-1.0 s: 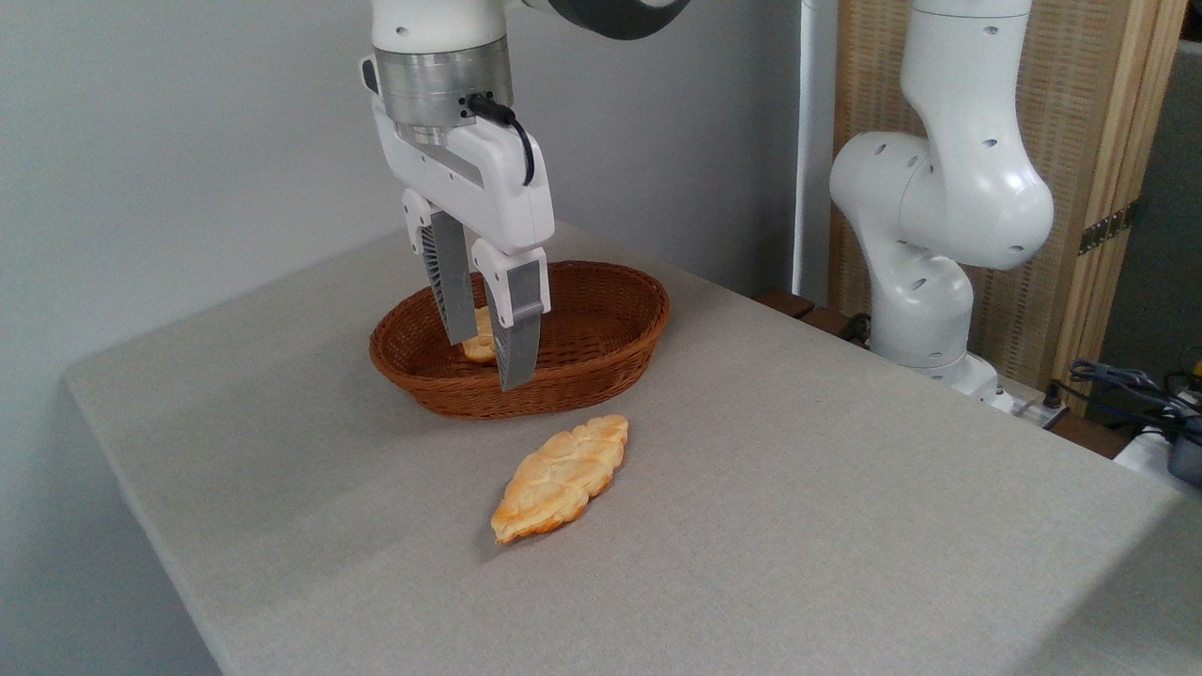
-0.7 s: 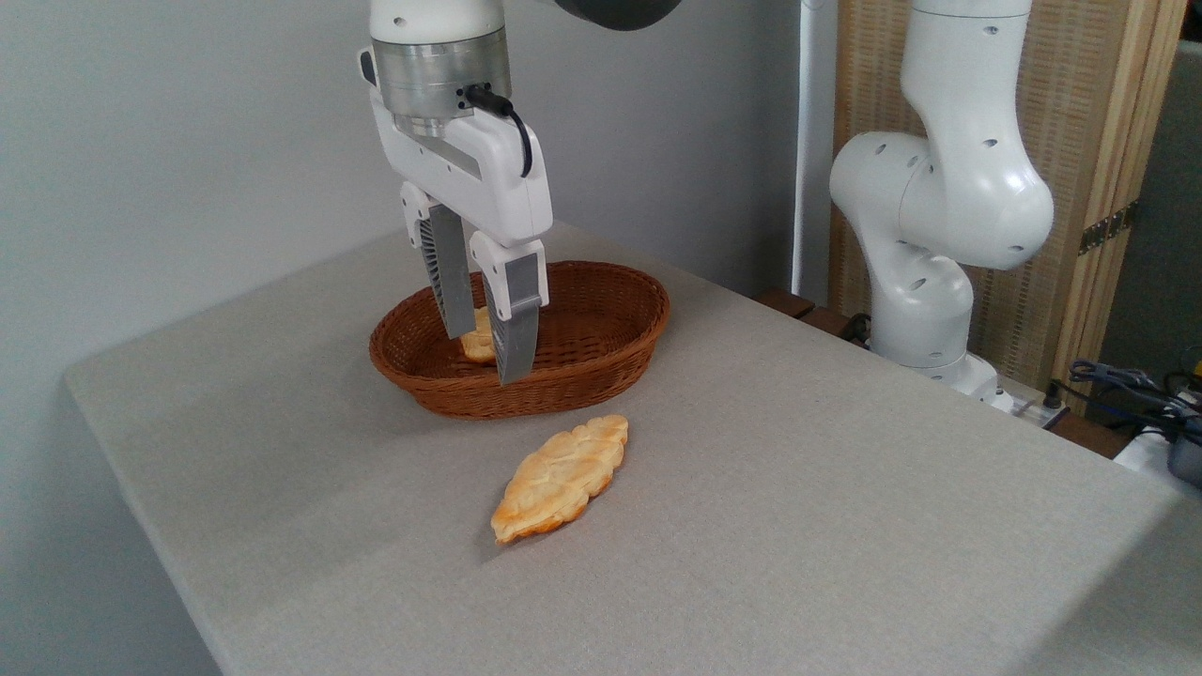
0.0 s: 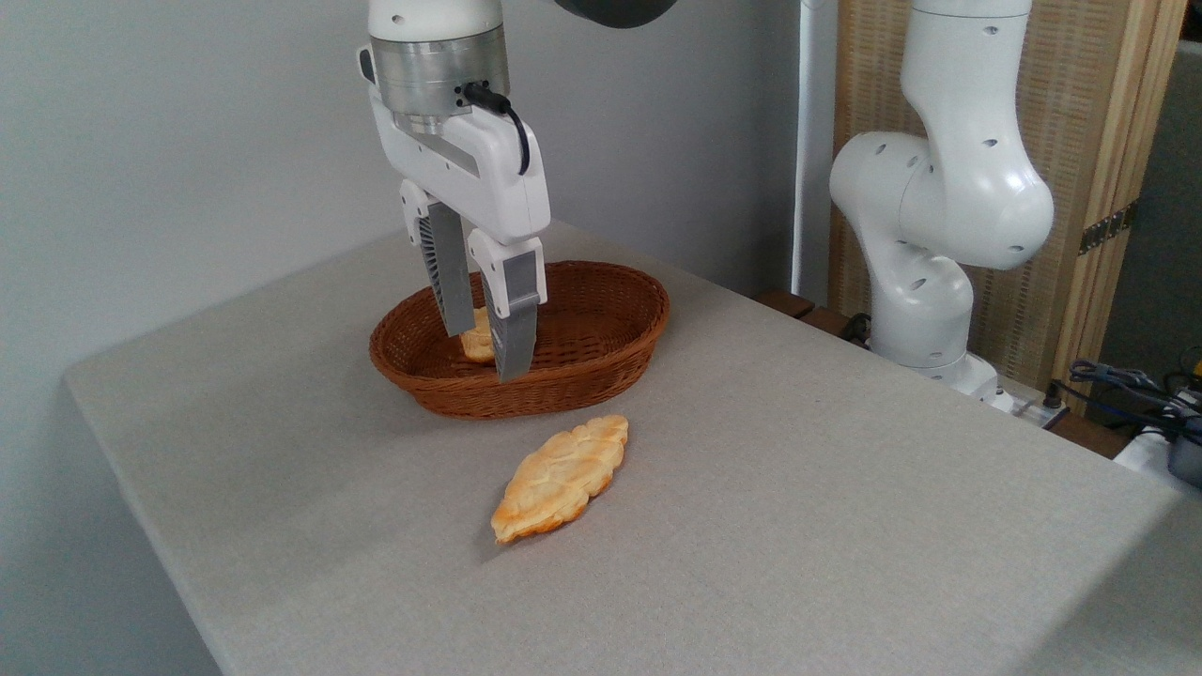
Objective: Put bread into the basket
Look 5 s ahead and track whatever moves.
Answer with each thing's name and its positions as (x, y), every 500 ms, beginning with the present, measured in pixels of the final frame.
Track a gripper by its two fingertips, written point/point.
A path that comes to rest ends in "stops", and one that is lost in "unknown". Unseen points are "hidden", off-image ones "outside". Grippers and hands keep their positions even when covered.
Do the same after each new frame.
long golden bread: (562, 477) (562, 477) (562, 477) (562, 477) (562, 477) (562, 477) (562, 477) (560, 478) (541, 428) (509, 344) (516, 285)
robot gripper: (460, 332)/(513, 376) (460, 332)/(513, 376) (462, 332)/(515, 377) (478, 330)/(531, 373) (499, 371)/(551, 416) (517, 424)/(570, 471) (527, 453)/(581, 498) (533, 466)/(583, 505) (518, 418)/(557, 450) (494, 335)/(517, 361) (507, 282)/(518, 302)

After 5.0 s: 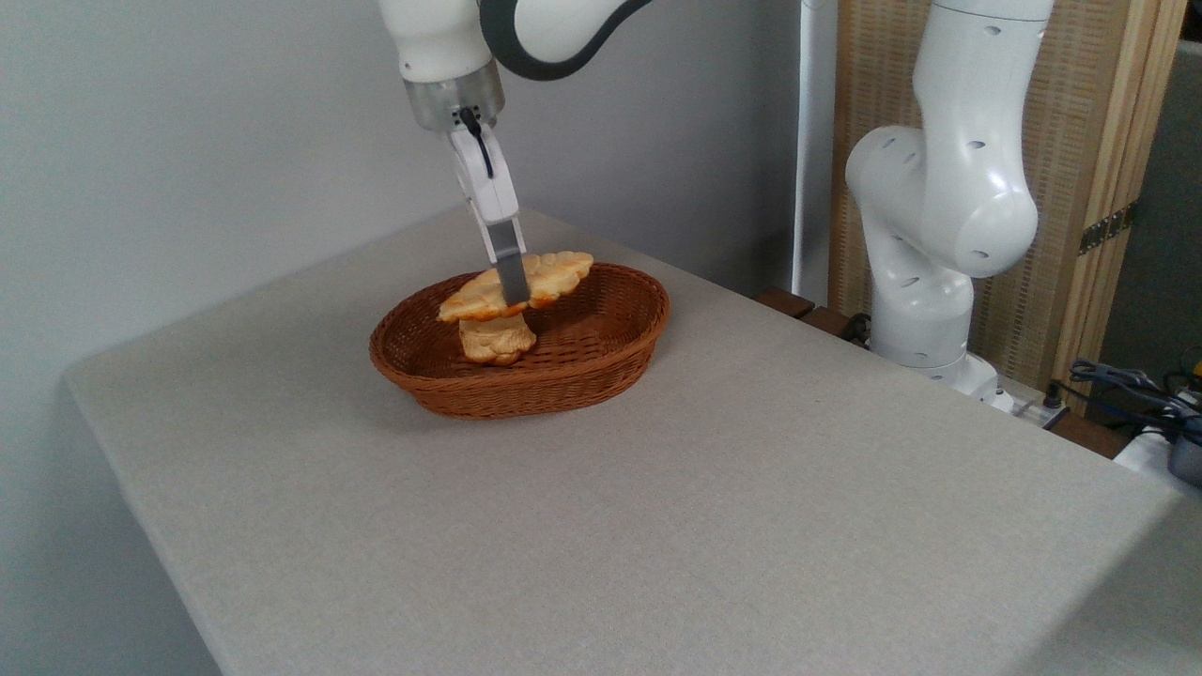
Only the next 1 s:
long golden bread: (516, 285) (541, 314) (541, 314)
robot gripper: (507, 282)/(518, 302) (522, 300)/(533, 323) (494, 285)/(511, 312)

